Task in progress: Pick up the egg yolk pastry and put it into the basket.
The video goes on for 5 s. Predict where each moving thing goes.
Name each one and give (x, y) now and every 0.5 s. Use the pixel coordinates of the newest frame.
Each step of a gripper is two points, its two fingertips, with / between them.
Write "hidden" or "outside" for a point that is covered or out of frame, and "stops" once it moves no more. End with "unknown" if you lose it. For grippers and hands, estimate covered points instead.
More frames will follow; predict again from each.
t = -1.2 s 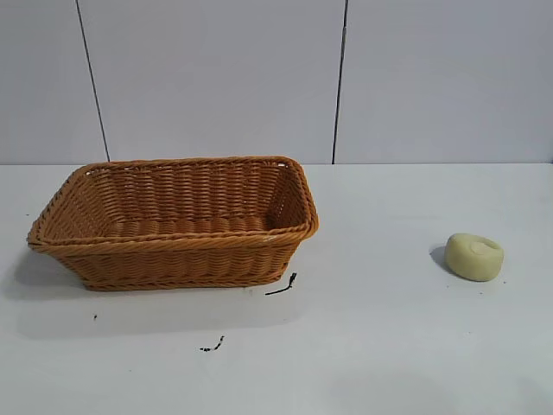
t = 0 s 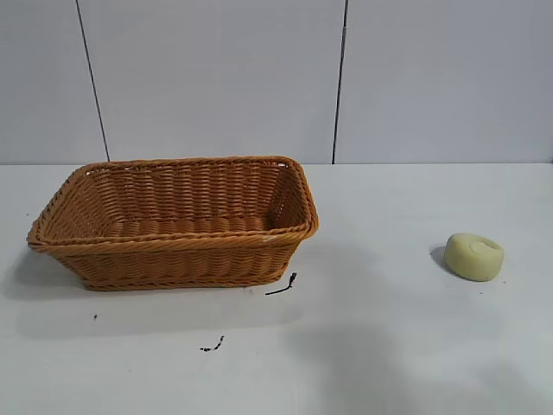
pale yellow egg yolk pastry: (474, 257) (474, 257) (474, 257) (474, 257) (474, 257) (476, 226) (464, 129) (364, 85) (218, 138) (204, 217) (201, 222)
robot's right gripper: outside (543, 135)/outside (469, 174)/(516, 174) (441, 221)/(484, 220) (443, 242)/(477, 241) (458, 237)/(466, 237) (457, 97)/(464, 97) (340, 69)/(347, 68) (184, 140)/(191, 139) (187, 208)/(199, 204) (164, 103)/(212, 97)

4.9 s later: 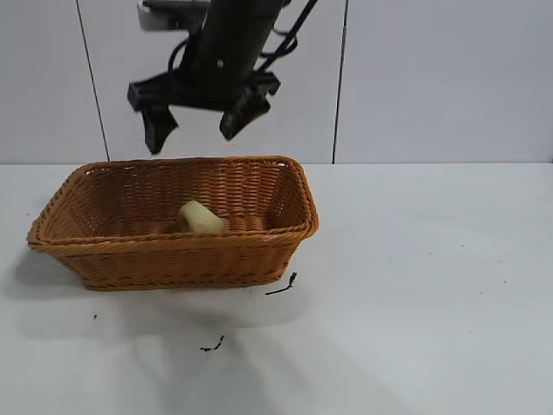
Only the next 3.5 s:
robot's right gripper: (162, 147)/(206, 140) (293, 63)/(335, 58) (442, 67)/(485, 66) (473, 85)/(518, 83) outside outside stops

